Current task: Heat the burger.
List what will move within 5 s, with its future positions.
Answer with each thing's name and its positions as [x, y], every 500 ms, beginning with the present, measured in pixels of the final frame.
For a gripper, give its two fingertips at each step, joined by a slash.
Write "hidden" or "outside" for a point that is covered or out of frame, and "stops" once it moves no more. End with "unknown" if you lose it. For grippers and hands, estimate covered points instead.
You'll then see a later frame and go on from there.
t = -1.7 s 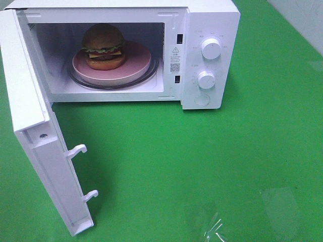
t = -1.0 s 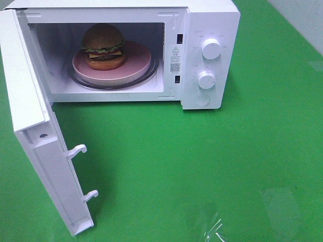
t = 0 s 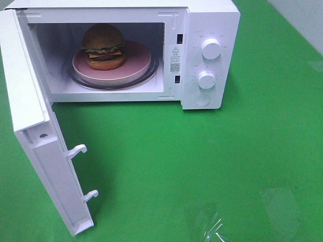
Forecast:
white microwave door: [39, 115] [39, 115] [39, 115] [39, 115] [39, 115] [39, 115] [39, 115] [51, 110] [78, 95] [95, 80] [98, 72]
left gripper: outside outside outside outside outside outside [2, 95]/[3, 135] [22, 91]/[23, 129] [61, 89]/[61, 124] [93, 80]/[97, 111] [117, 72]/[125, 98]

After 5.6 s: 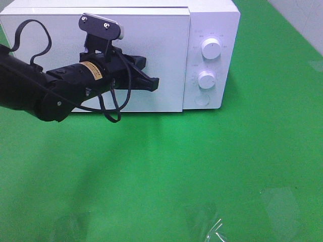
left gripper: [145, 62]/[158, 83] [149, 67]/[161, 86] [149, 80]/[160, 97] [137, 120]/[141, 136] [70, 120]/[75, 153] outside outside outside outside outside outside

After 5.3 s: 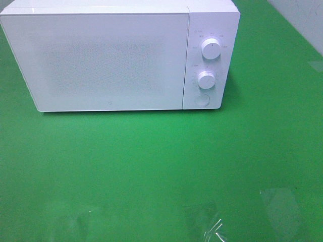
right gripper: outside outside outside outside outside outside [297, 77]/[322, 86] [264, 98]/[304, 104] [227, 96]/[266, 101] [206, 87]/[242, 90] [198, 81]/[233, 83]

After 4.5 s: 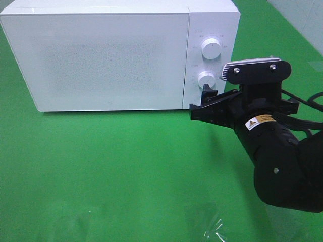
right gripper: [206, 87]/[242, 90] [198, 81]/[233, 83] [191, 75]/[224, 77] [189, 77]/[223, 78] [188, 78]/[222, 79] [196, 78]/[216, 80] [198, 76]/[214, 82] [204, 72]/[209, 87] [206, 71]/[205, 88] stops

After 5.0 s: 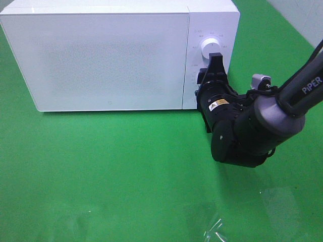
right gripper: [206, 71]/[205, 88] [206, 71]/[205, 88] [200, 64]/[204, 96] [198, 68]/[204, 100] [198, 72]/[200, 97] [197, 76]/[196, 94] [213, 92]/[212, 104] [239, 116]/[243, 123] [278, 119]/[282, 132] [301, 133]/[305, 147] outside

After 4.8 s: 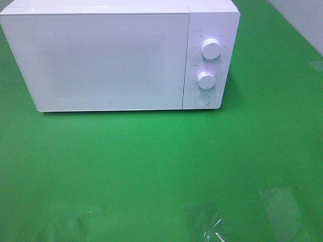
right gripper: outside outside outside outside outside outside outside outside [315, 58]/[322, 73] [301, 64]/[315, 77] [273, 75]/[302, 85]

